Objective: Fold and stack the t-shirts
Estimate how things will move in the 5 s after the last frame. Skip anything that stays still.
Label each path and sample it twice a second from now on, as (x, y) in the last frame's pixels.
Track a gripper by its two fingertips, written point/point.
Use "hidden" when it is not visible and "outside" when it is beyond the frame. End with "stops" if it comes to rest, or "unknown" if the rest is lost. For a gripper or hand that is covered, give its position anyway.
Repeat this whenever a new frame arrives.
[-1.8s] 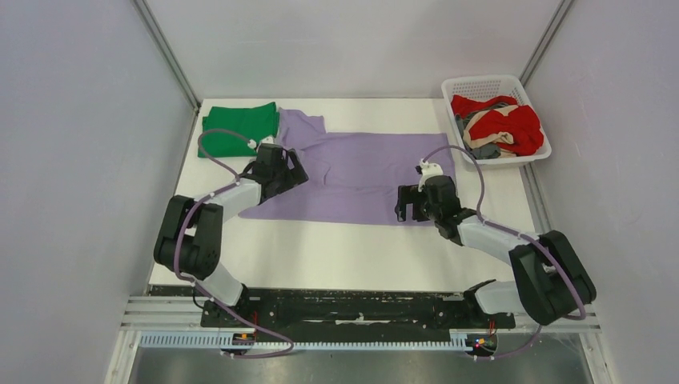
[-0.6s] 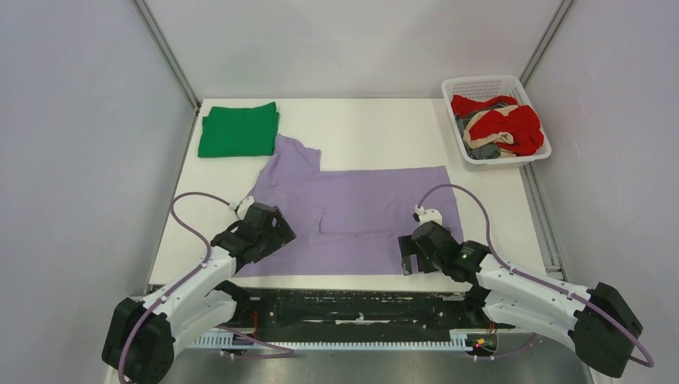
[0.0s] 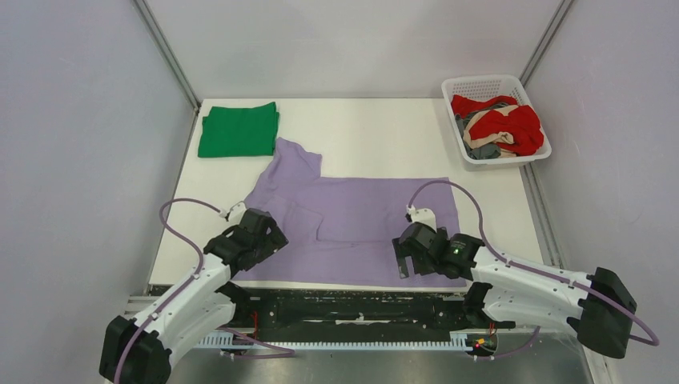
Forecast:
robot's left gripper: (258, 256)/(283, 240) (265, 187)/(291, 171) (282, 133)/(306, 123) (282, 147)/(298, 140) (287, 147)/(291, 146) (286, 155)/(286, 155) (287, 155)/(287, 155) (283, 163)/(283, 163) (279, 166)/(279, 166) (274, 179)/(274, 179) (266, 200)/(266, 200)
robot's right gripper: (401, 269)/(432, 261) (403, 208)/(435, 206) (416, 191)/(445, 194) (416, 186)/(445, 190) (419, 185)/(448, 189) (429, 169)/(455, 175) (432, 171)/(454, 175) (441, 179)/(448, 181) (444, 181)/(444, 181) (441, 180)/(441, 180) (446, 189)/(446, 189)

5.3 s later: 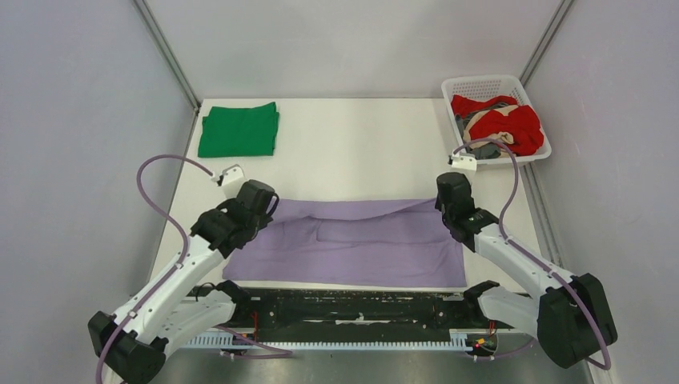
purple t-shirt: (348, 243) (349, 245) (349, 245) (349, 245) (352, 246) (356, 248) (356, 248) (359, 239) (364, 217) (369, 200) (370, 195)
robot's left gripper: (259, 215)/(259, 215) (257, 246)/(259, 245) (262, 261)/(292, 249) (281, 238)/(307, 227) (301, 250)/(327, 244) (316, 256)/(342, 255) (316, 258)/(344, 267) (290, 238)/(312, 224) (325, 156)/(344, 141) (375, 119)/(387, 104) (384, 123)/(397, 109)
robot's right gripper: (447, 192)/(448, 192) (449, 207)/(451, 207) (444, 218)/(476, 224) (438, 213)/(470, 218) (435, 213)/(467, 217) (430, 215)/(461, 217) (420, 218)/(450, 216) (401, 223)/(428, 217) (395, 237)/(420, 228) (352, 253)/(369, 235) (352, 234)/(373, 216)

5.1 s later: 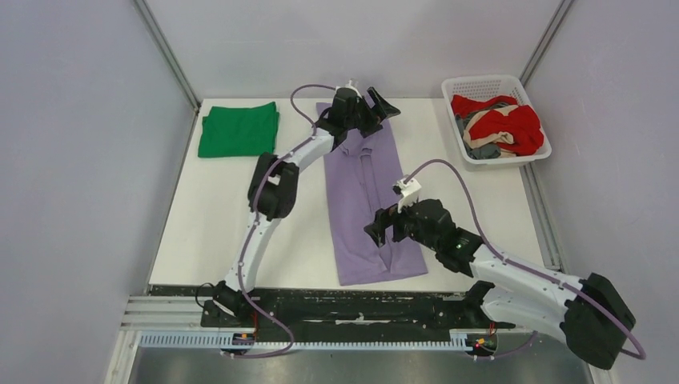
purple t-shirt: (370, 195) (370, 195) (370, 195) (370, 195) (370, 196) (370, 196) (366, 185) (363, 169) (363, 164) stops
robot's left gripper: (385, 125)/(401, 112) (348, 224)/(375, 225) (331, 276)/(350, 278) (340, 281)/(348, 282) (341, 281)/(341, 281) (341, 284)/(341, 284) (345, 252)/(345, 252) (335, 203)/(335, 203) (332, 174)/(332, 174) (330, 165)/(330, 165) (319, 161)/(343, 153)
robot's right gripper: (365, 227)/(389, 213) (407, 238)/(435, 233) (411, 256)/(434, 250) (411, 257)/(432, 252) (413, 264)/(423, 261) (416, 274)/(416, 274) (404, 244)/(405, 244) (399, 192)/(400, 192) (398, 163)/(398, 163) (396, 155)/(396, 155) (387, 151)/(412, 151)

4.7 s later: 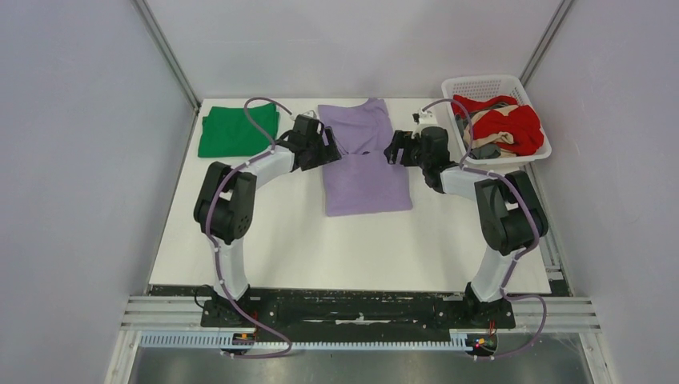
purple t-shirt: (363, 160) (363, 160) (363, 160) (362, 160) (360, 164) (352, 187) (345, 208) (342, 195) (339, 181) (338, 172) (338, 164)
robot's left gripper: (319, 164)/(340, 157) (316, 186)/(339, 179) (322, 209)/(344, 200) (329, 212)/(336, 209) (334, 213)/(334, 213) (319, 240)/(319, 240) (308, 254)/(308, 254) (297, 205)/(297, 205) (297, 158)/(297, 158) (301, 140)/(301, 140) (292, 141)/(311, 126)
robot's right gripper: (387, 151)/(407, 150) (393, 173)/(417, 173) (394, 200)/(418, 199) (393, 201)/(412, 201) (397, 208)/(403, 208) (393, 249)/(393, 249) (384, 248)/(384, 248) (378, 196)/(378, 196) (373, 158)/(373, 158) (372, 140)/(372, 140) (366, 123)/(380, 127)

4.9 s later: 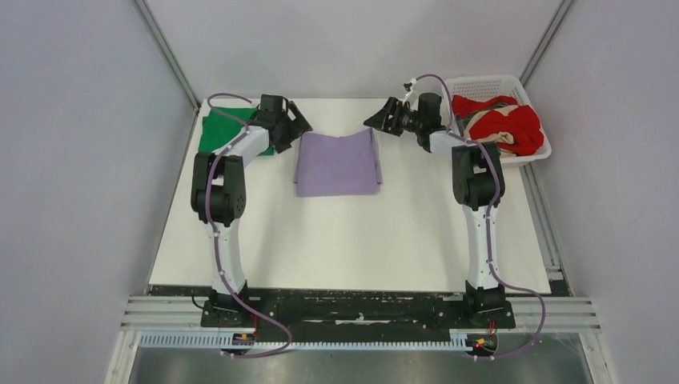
purple t-shirt: (338, 164) (339, 168) (347, 193) (354, 218) (356, 227) (356, 227) (360, 223) (339, 199) (300, 151) (270, 123) (262, 118)
robot's left gripper: (292, 144)/(311, 129) (306, 135)/(325, 120) (312, 141)/(329, 125) (316, 187)/(338, 174) (307, 197)/(331, 185) (297, 241)/(322, 228) (324, 232)/(332, 229) (317, 192)/(317, 192) (275, 130)/(275, 130) (247, 99)/(247, 99) (245, 92)/(245, 92)
robot's right gripper: (365, 123)/(376, 127) (347, 142)/(362, 140) (347, 138)/(361, 142) (364, 186)/(377, 189) (373, 178)/(390, 175) (412, 191)/(438, 194) (424, 201)/(453, 205) (429, 202)/(460, 205) (435, 204)/(465, 208) stops

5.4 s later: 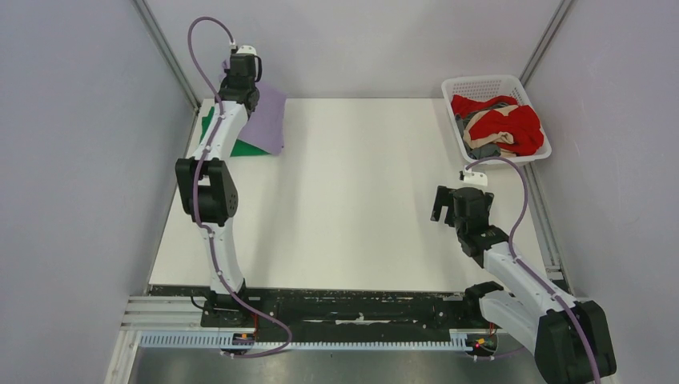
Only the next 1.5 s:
robot's left gripper: (234, 95)/(234, 95) (221, 105)/(221, 105) (194, 113)/(221, 108) (220, 130)/(245, 116)

